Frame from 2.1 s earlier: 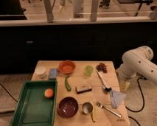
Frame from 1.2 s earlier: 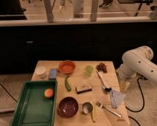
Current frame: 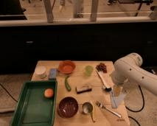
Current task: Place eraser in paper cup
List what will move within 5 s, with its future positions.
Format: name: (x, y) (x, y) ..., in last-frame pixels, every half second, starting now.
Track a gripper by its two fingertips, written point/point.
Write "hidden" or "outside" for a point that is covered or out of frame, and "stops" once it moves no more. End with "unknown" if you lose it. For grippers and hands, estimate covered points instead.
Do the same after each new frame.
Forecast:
robot's right gripper: (114, 94)/(109, 76) (109, 95)/(104, 78) (105, 96)/(100, 79) (102, 97)/(97, 80) (98, 97)/(94, 81) (94, 97)/(89, 82) (91, 96)/(86, 81) (89, 96)/(84, 81) (88, 96)/(83, 81) (88, 96)/(83, 82) (87, 93)/(84, 86)

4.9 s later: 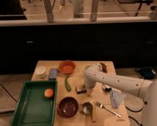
whiteboard eraser: (84, 89) (84, 91) (86, 91) (85, 87) (84, 84) (82, 82) (79, 80) (78, 79) (76, 78) (74, 77) (72, 76)
robot's right gripper: (87, 94)/(83, 85) (86, 90)/(85, 89) (87, 89)/(87, 88) (87, 85)/(86, 84) (85, 82)/(85, 80) (84, 80)/(83, 78) (82, 78)/(81, 77) (80, 76)/(79, 75) (77, 75)/(76, 74) (76, 75)/(75, 74) (74, 74)/(73, 73)

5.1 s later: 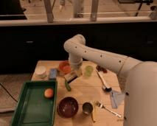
whiteboard eraser: (72, 76) (69, 76) (68, 75) (66, 75) (64, 75) stops
robot's right gripper: (74, 74)/(73, 73) (72, 74)/(71, 73) (70, 73)/(68, 72) (67, 73)/(66, 72) (65, 72)/(64, 72) (64, 72)/(63, 72) stops

